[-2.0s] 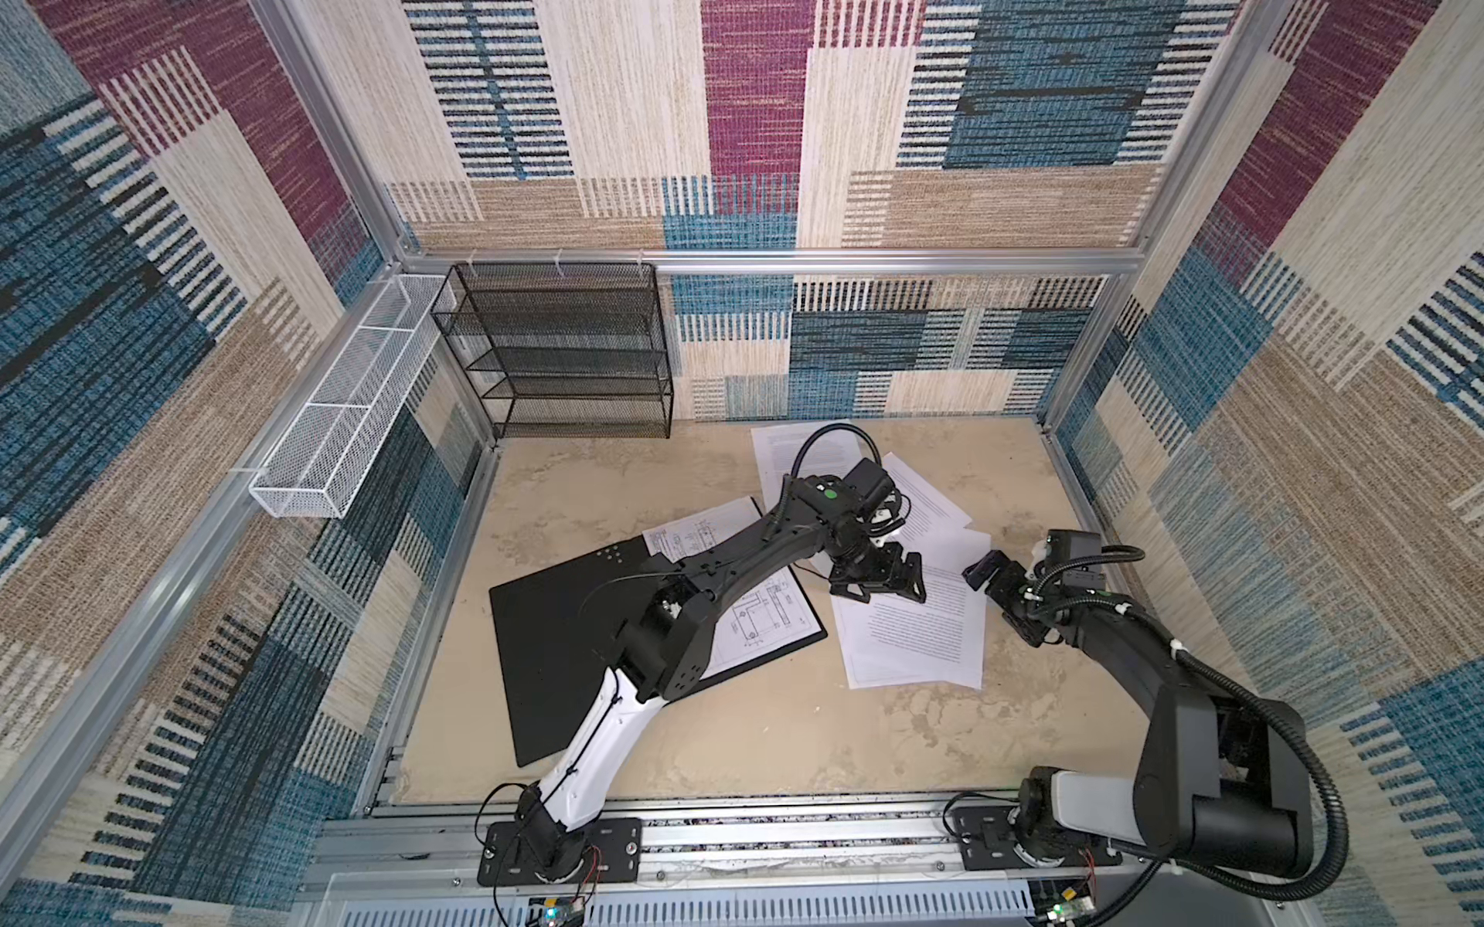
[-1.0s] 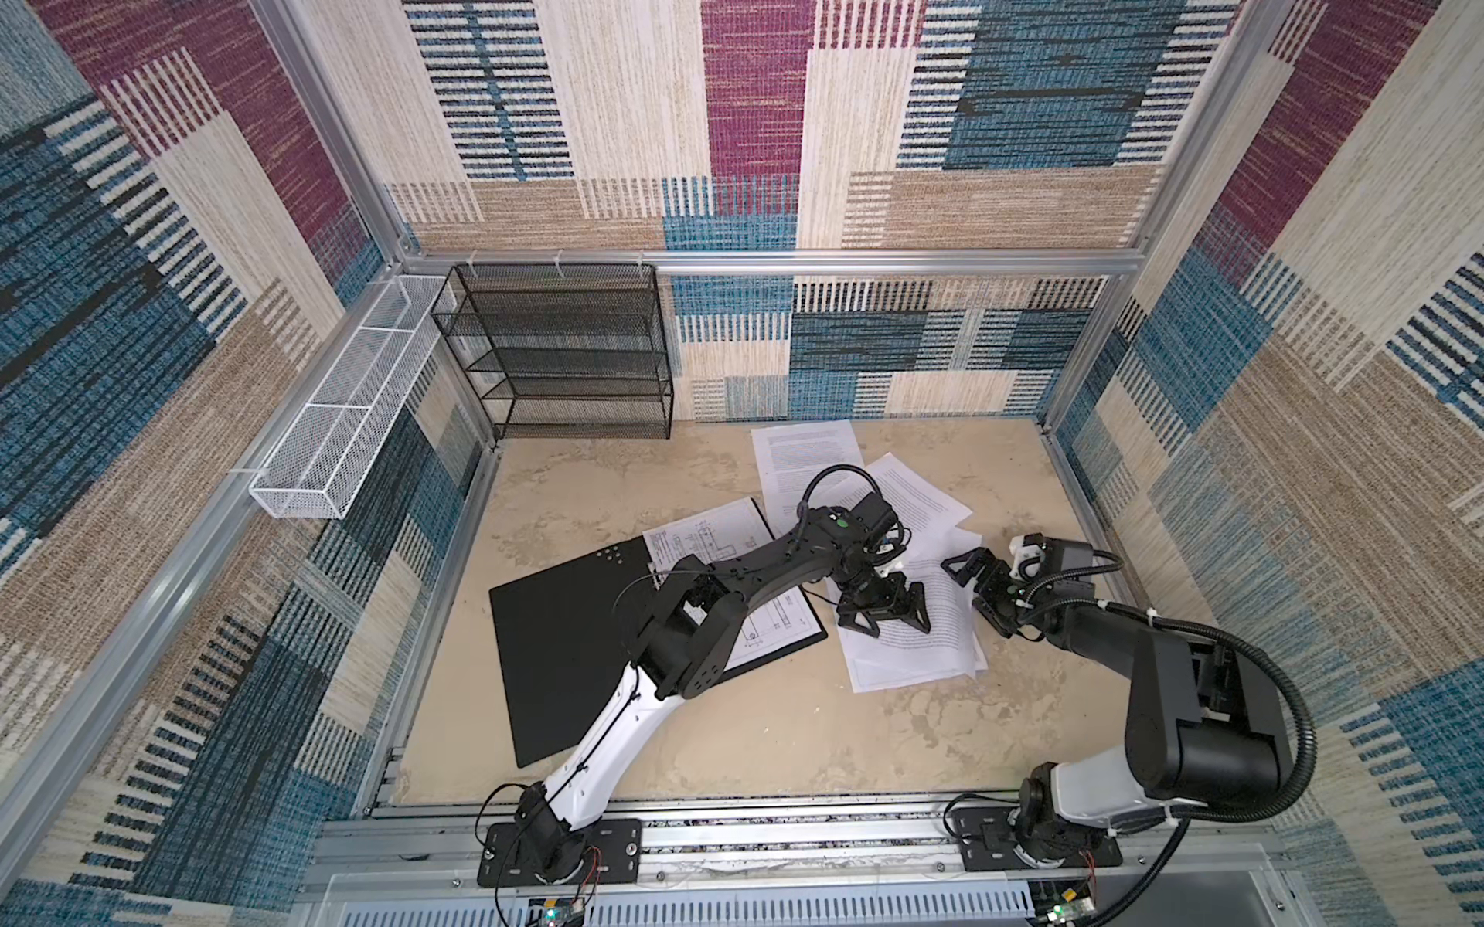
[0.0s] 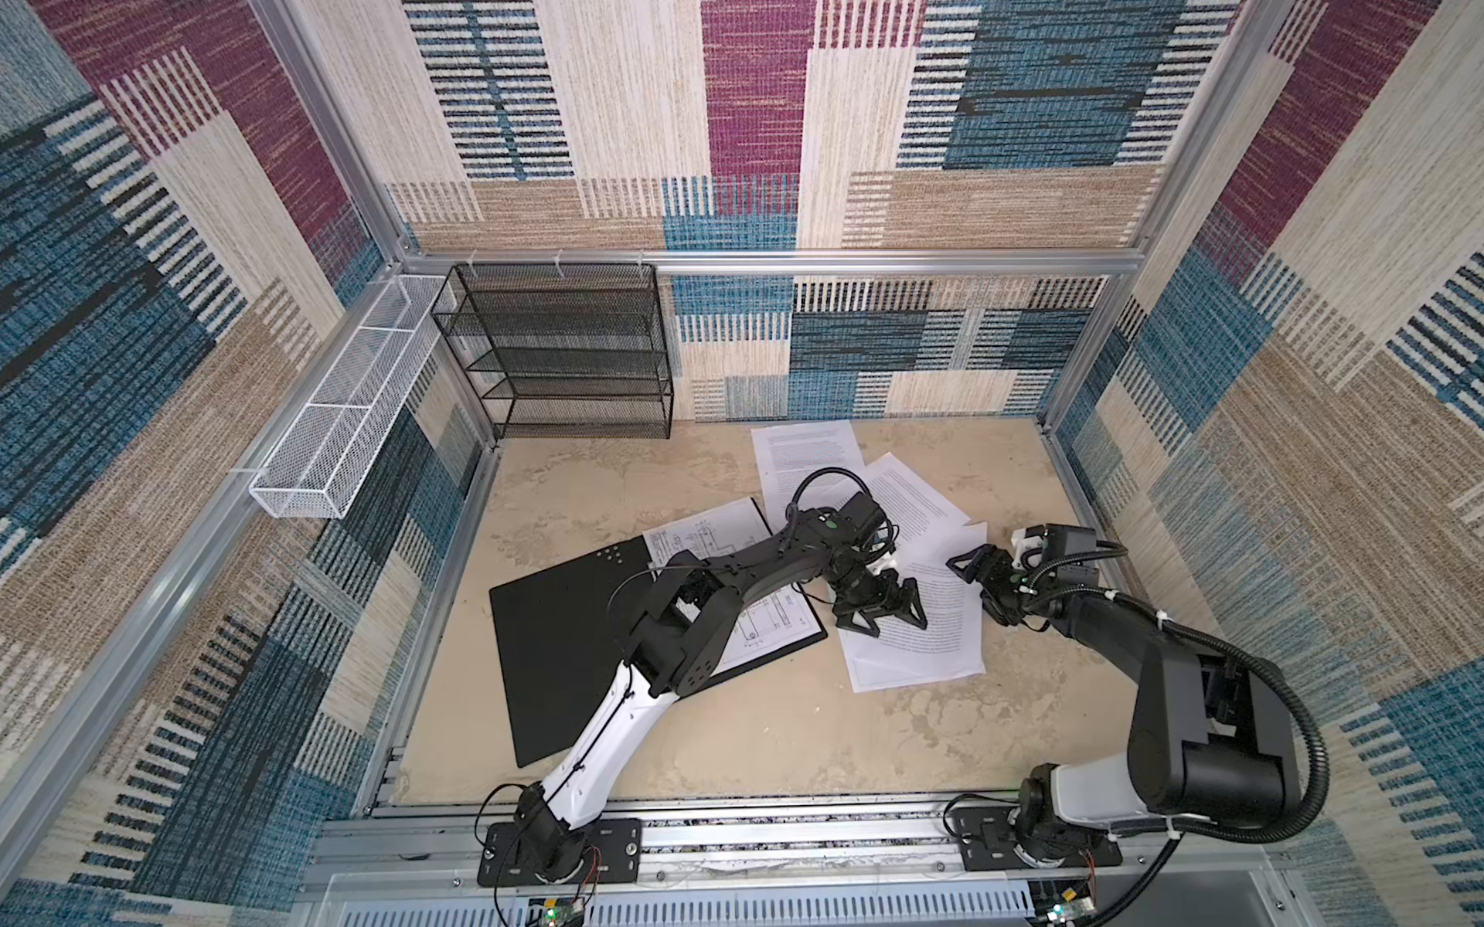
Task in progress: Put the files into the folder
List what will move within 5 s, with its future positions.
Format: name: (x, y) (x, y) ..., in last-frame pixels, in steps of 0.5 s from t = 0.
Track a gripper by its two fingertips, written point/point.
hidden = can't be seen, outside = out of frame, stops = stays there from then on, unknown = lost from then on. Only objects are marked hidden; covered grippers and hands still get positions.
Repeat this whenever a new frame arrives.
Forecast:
printed text sheet: (911, 605) (948, 576) (894, 530) (817, 501) (751, 553) (732, 578) stops
robot's left gripper: (876, 643)/(921, 635) (886, 629)/(934, 618) (704, 549)/(746, 521) (605, 608)/(642, 566) (595, 628)/(636, 588) (597, 638)/(637, 598) (597, 639)/(637, 599) (597, 639)/(638, 599) (597, 639)/(637, 599) (596, 630)/(636, 590) (741, 581)/(792, 569)
robot's right gripper: (949, 562)/(970, 590) (976, 581)/(977, 582) (977, 488)/(978, 488) (790, 463)/(791, 463) (780, 527)/(781, 527) (764, 545)/(765, 545) (759, 548)/(760, 548) (757, 551)/(758, 552) (755, 550)/(772, 553) (764, 524)/(803, 530) (900, 540)/(946, 563)

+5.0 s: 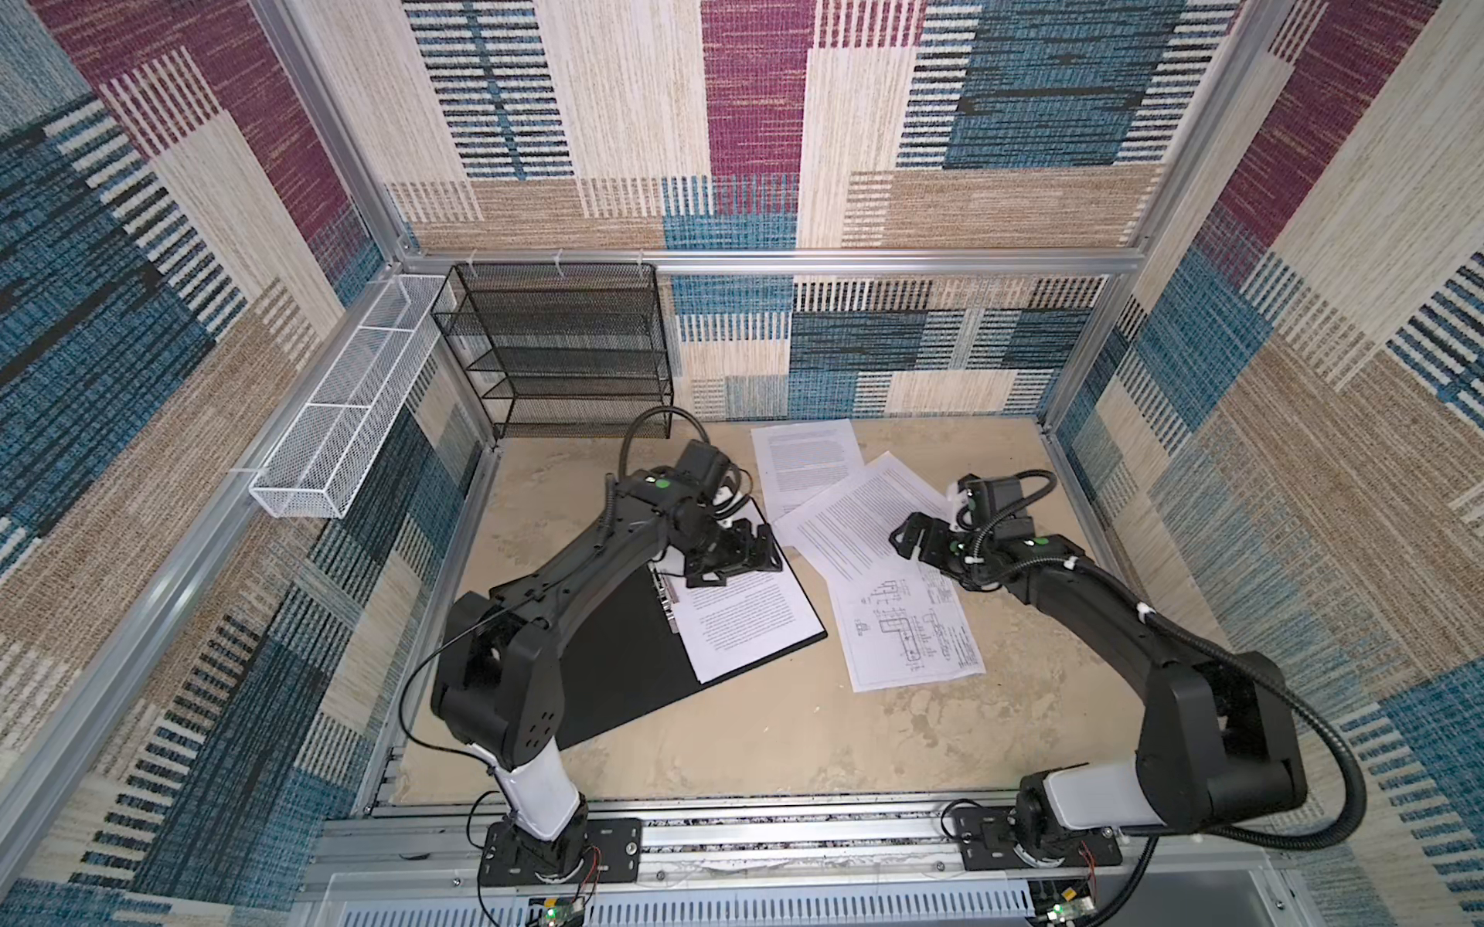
technical drawing sheet: (902, 614) (902, 614) (902, 614) (896, 614) (889, 616) (892, 614) (904, 610) (904, 610) (904, 607) (896, 560) (873, 521)
robot's left gripper: (727, 580)/(778, 566) (857, 607)/(910, 605) (861, 628)/(914, 626) (860, 635)/(911, 631) (862, 637)/(911, 632) (861, 638)/(909, 632) (860, 638)/(906, 630) (861, 638)/(906, 630) (864, 633)/(913, 628) (745, 569)/(787, 545) (618, 617)/(654, 573)
robot's right gripper: (890, 537)/(937, 558) (948, 575)/(988, 610) (940, 588)/(978, 623) (923, 585)/(953, 617) (913, 596)/(934, 634) (914, 548)/(935, 582) (918, 555)/(942, 587) (930, 561)/(947, 581) (948, 578)/(949, 579) (997, 533)/(998, 534) (845, 459)/(846, 459)

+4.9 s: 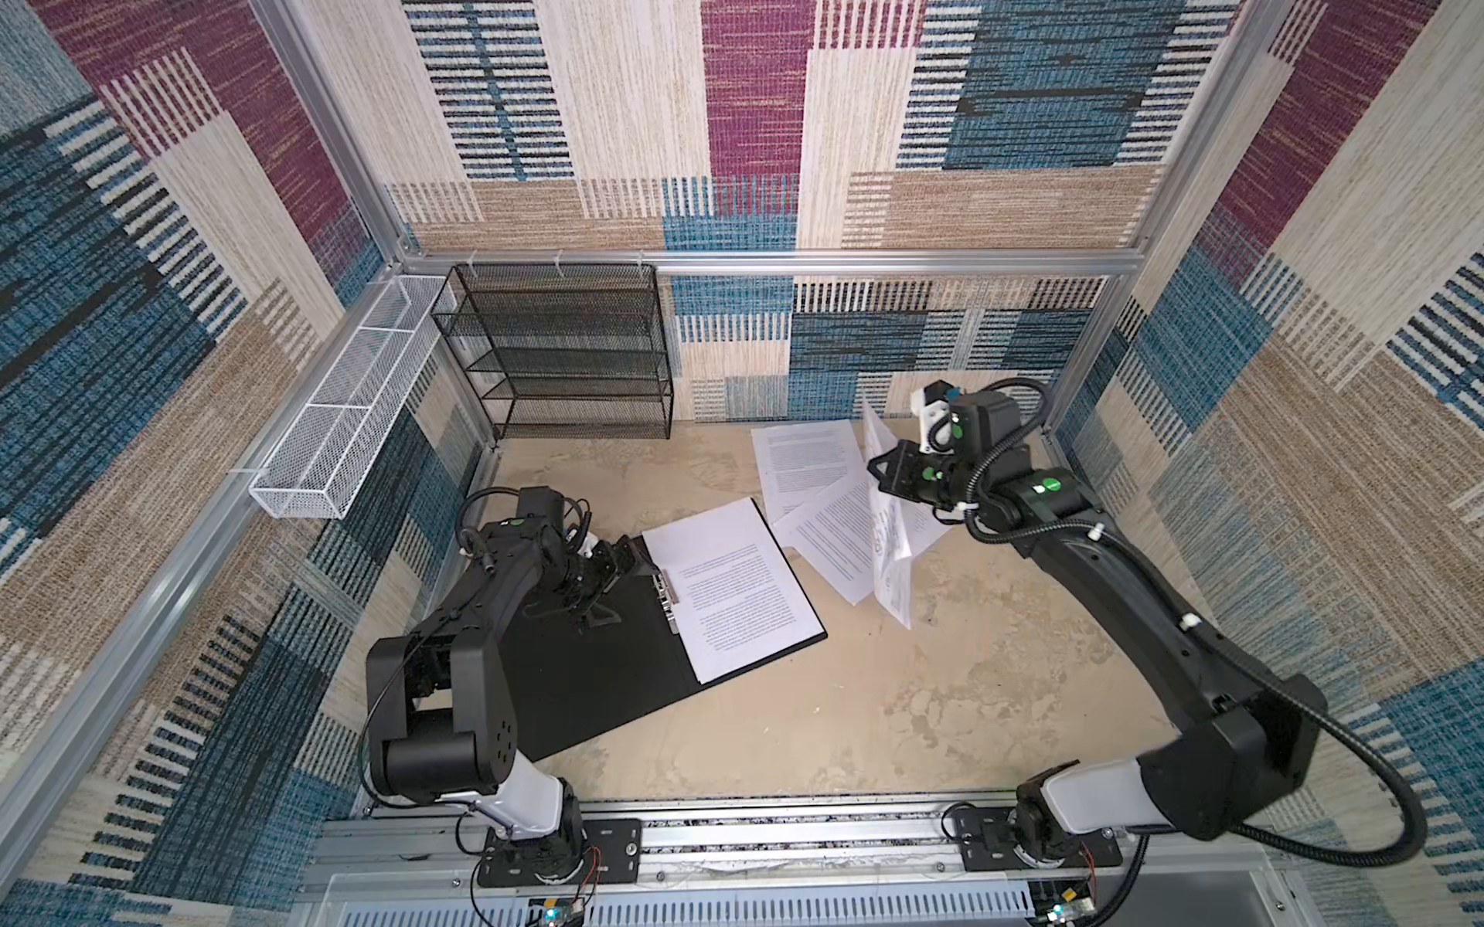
technical drawing sheet: (888, 517) (774, 549) (754, 579) (737, 582) (736, 583) (734, 585) (733, 586) (733, 588) (727, 591) (720, 595) (715, 598)
robot's left gripper: (622, 613)/(658, 569) (610, 636)/(647, 592) (608, 640)/(646, 597) (608, 640)/(646, 598) (608, 640)/(646, 598) (608, 640)/(647, 598) (609, 641)/(647, 598) (608, 641)/(646, 598) (591, 650)/(634, 609) (565, 656)/(607, 614) (649, 602)/(701, 578)
robot's right gripper: (871, 466)/(872, 466) (795, 503)/(795, 504) (779, 536)/(780, 537) (769, 539)/(770, 540) (760, 543)/(760, 543) (757, 547)/(758, 547) (752, 547)/(762, 551) (745, 539)/(776, 548) (757, 523)/(806, 533) (837, 506)/(886, 520) (823, 557)/(870, 567)

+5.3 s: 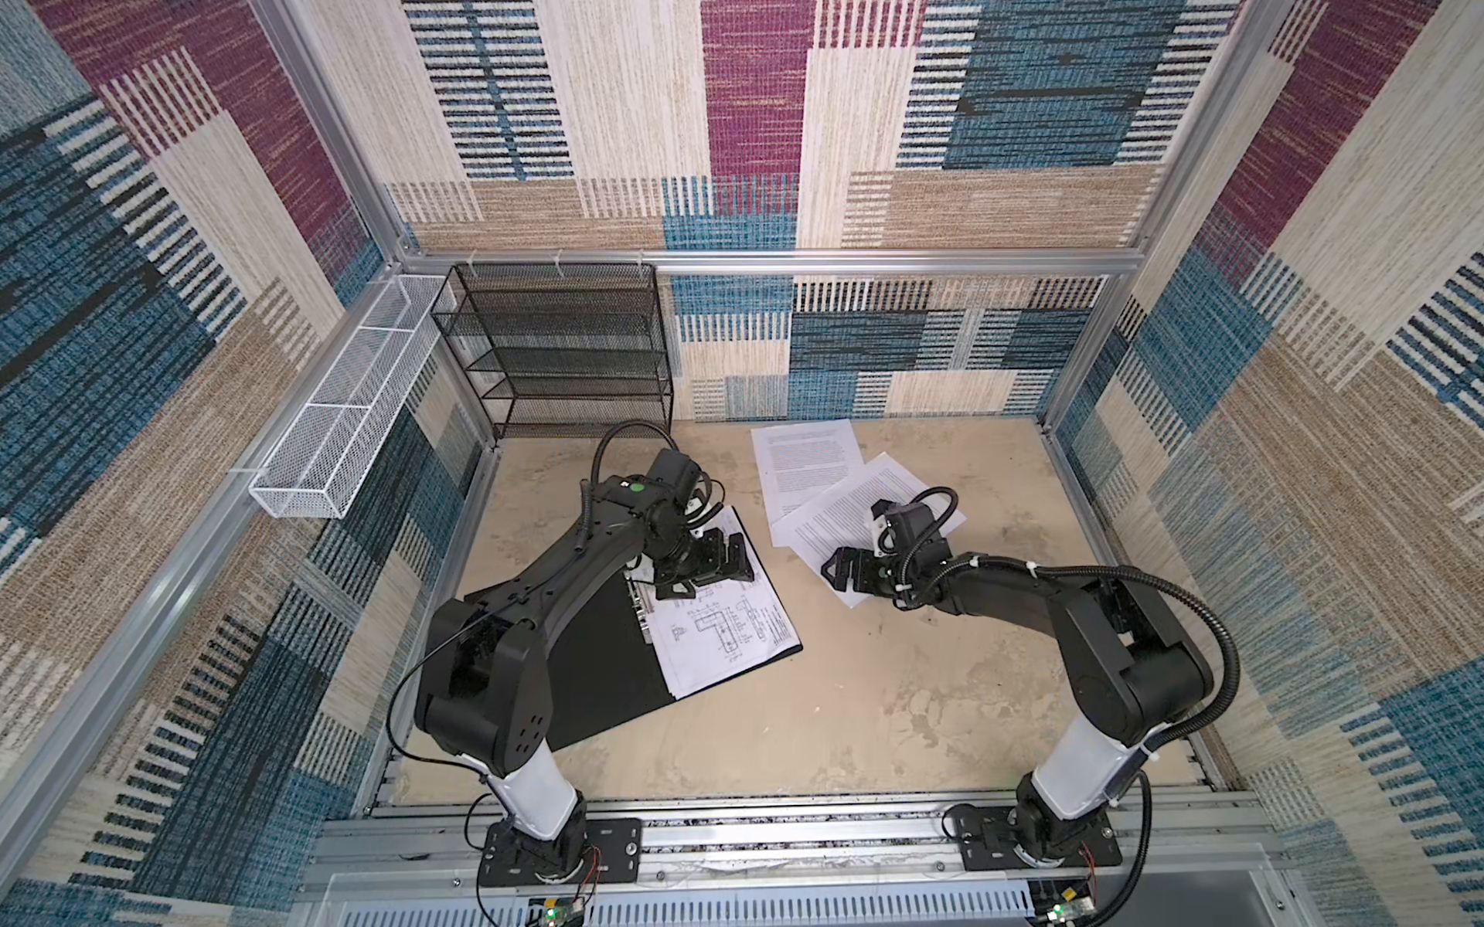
printed text sheet: (872, 526) (883, 554) (900, 579) (898, 576) (896, 569) (896, 566) (886, 556) (889, 556) (888, 556) (886, 556) (878, 506)
robot's left gripper: (698, 592)/(751, 576) (780, 592)/(833, 587) (860, 589)/(910, 591) (856, 599)/(905, 601) (854, 603)/(903, 600) (853, 605)/(901, 600) (856, 604)/(902, 599) (853, 602)/(895, 596) (851, 602)/(892, 594) (851, 599)/(893, 592) (815, 544)/(858, 526)
robot's right gripper: (825, 576)/(869, 584) (894, 591)/(938, 617) (932, 544)/(976, 577) (935, 570)/(975, 604) (907, 565)/(941, 593) (903, 579)/(926, 616) (895, 542)/(917, 577) (907, 509)/(929, 541) (912, 521)/(936, 553) (935, 547)/(938, 551) (924, 482)/(925, 483)

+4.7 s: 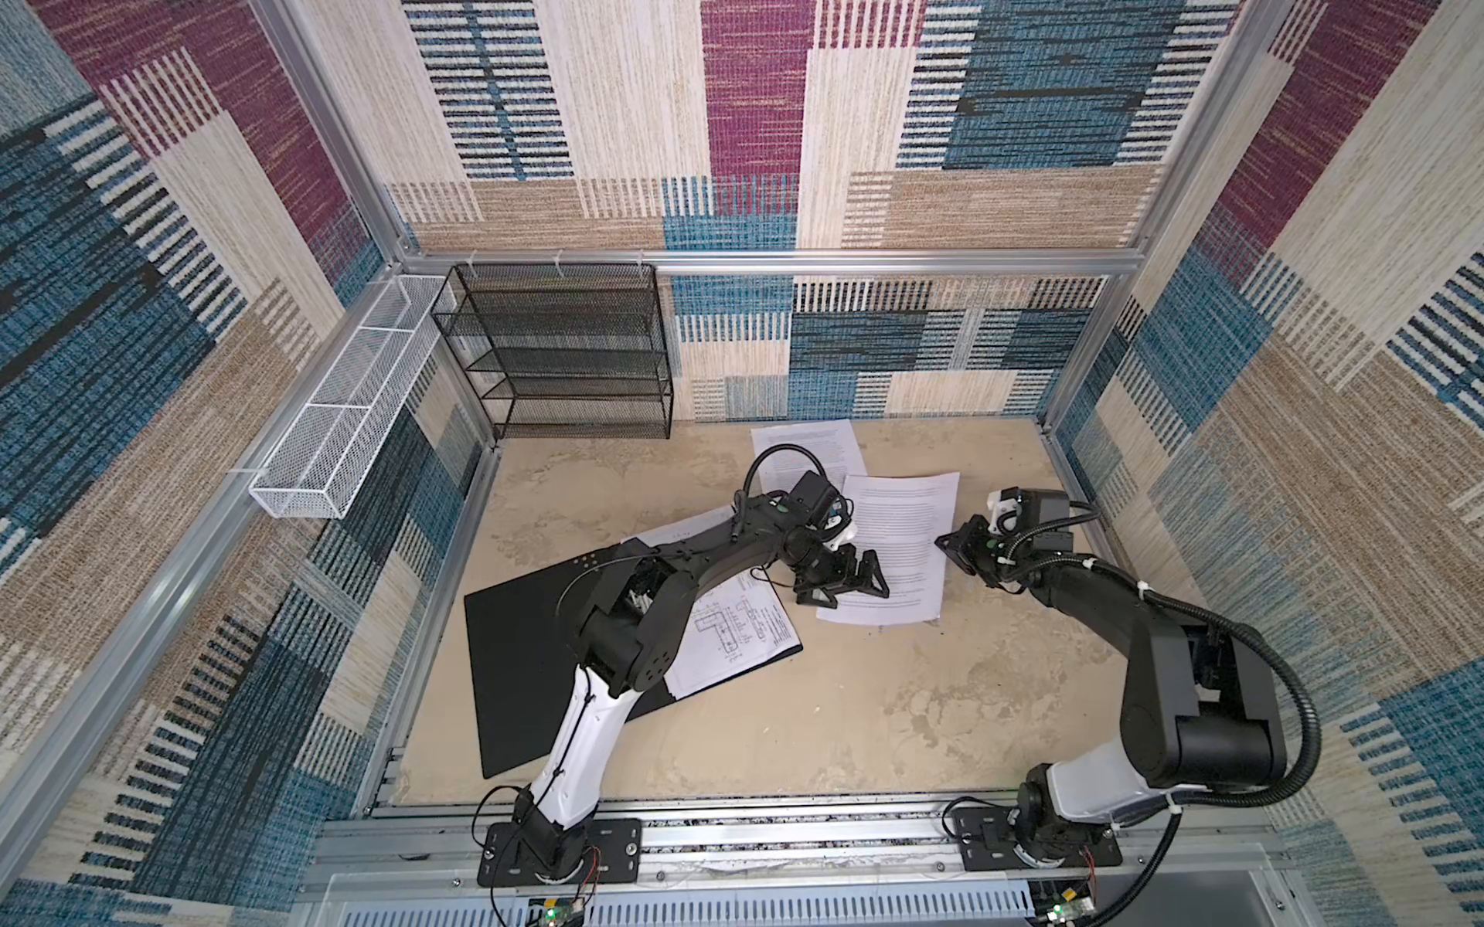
printed text sheet: (888, 549) (872, 477) (783, 527) (726, 563) (716, 581) (710, 593) stops
printed text sheet: (816, 482) (816, 482) (816, 482) (816, 482) (816, 482) (816, 482) (816, 482) (816, 482) (816, 482) (820, 486) (845, 528)
robot's left gripper: (842, 601)/(889, 591) (700, 558)/(746, 530) (592, 628)/(634, 584) (592, 646)/(633, 602) (592, 652)/(634, 609) (594, 653)/(635, 609) (595, 652)/(636, 609) (594, 645)/(635, 601) (597, 616)/(637, 574) (605, 617)/(647, 577) (636, 606)/(682, 574)
robot's right gripper: (938, 540)/(938, 541) (866, 459)/(866, 459) (767, 477)/(768, 477) (756, 539)/(757, 540) (743, 555)/(744, 555) (739, 560)/(740, 560) (738, 569)/(741, 569) (739, 551)/(765, 554) (778, 498)/(826, 500) (795, 507)/(844, 506) (819, 560)/(868, 562)

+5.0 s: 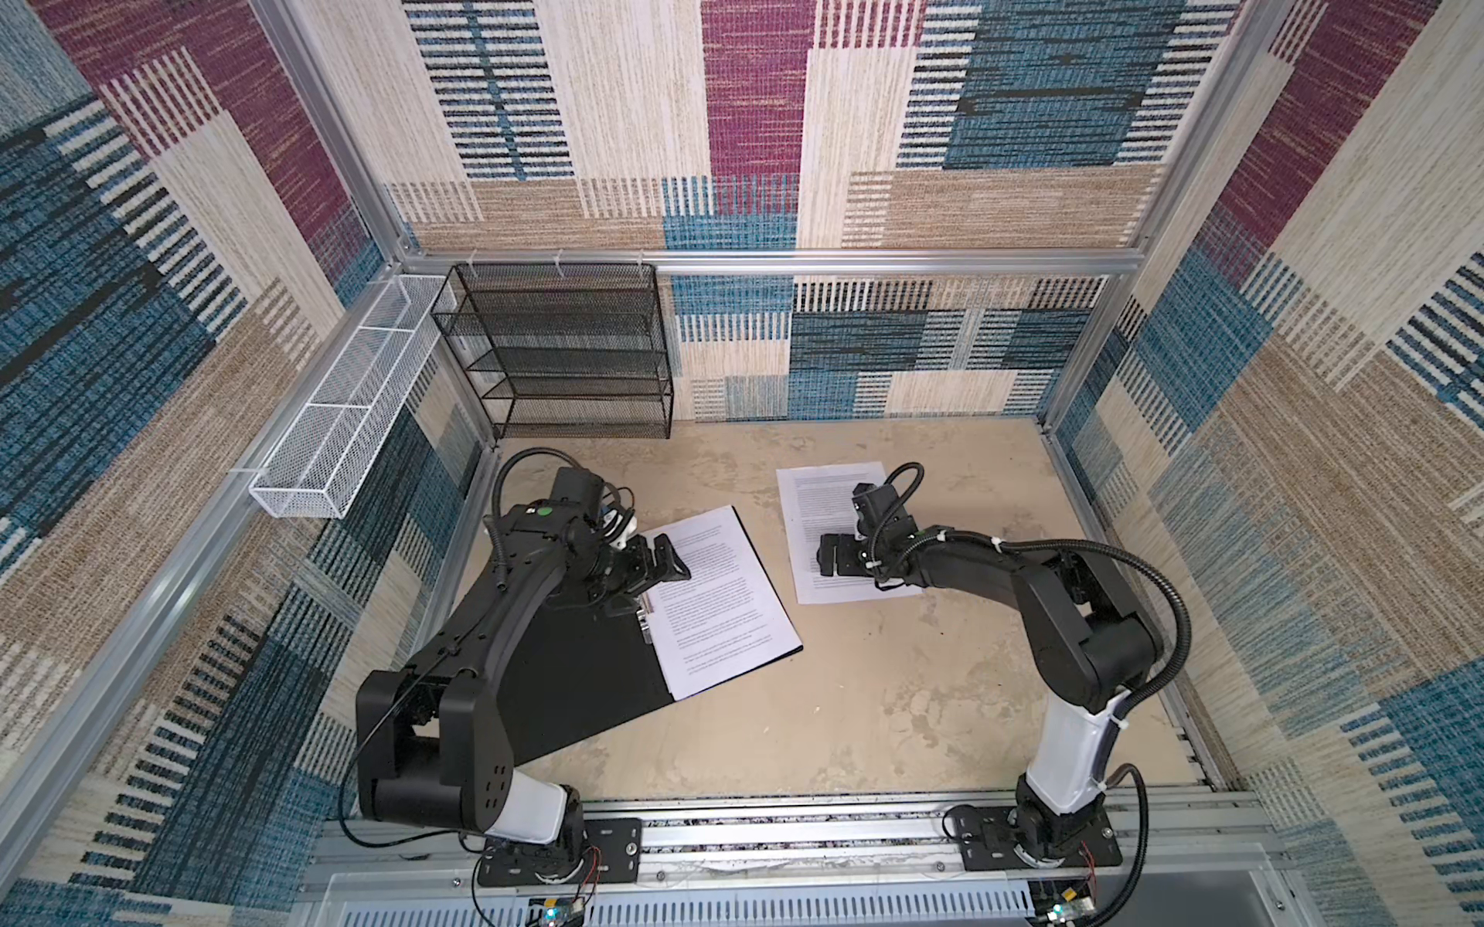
printed text sheet: (846, 531) (865, 572) (865, 572) (869, 572) (869, 573) (868, 574) (866, 575) (867, 570) (867, 498) (751, 510) (727, 561)
robot's left gripper: (642, 604)/(689, 575) (776, 578)/(828, 566) (837, 583)/(884, 570) (833, 604)/(879, 589) (836, 608)/(879, 590) (831, 609)/(873, 590) (831, 608)/(873, 588) (841, 584)/(884, 564) (688, 544)/(727, 510) (585, 640)/(617, 589) (586, 661)/(617, 610)
robot's right gripper: (820, 564)/(870, 565) (860, 543)/(907, 558) (905, 540)/(945, 567) (891, 546)/(927, 571) (867, 556)/(896, 583) (867, 549)/(894, 578) (885, 552)/(903, 568) (901, 550)/(902, 551) (861, 472)/(862, 473) (753, 493)/(754, 493) (744, 546)/(745, 546)

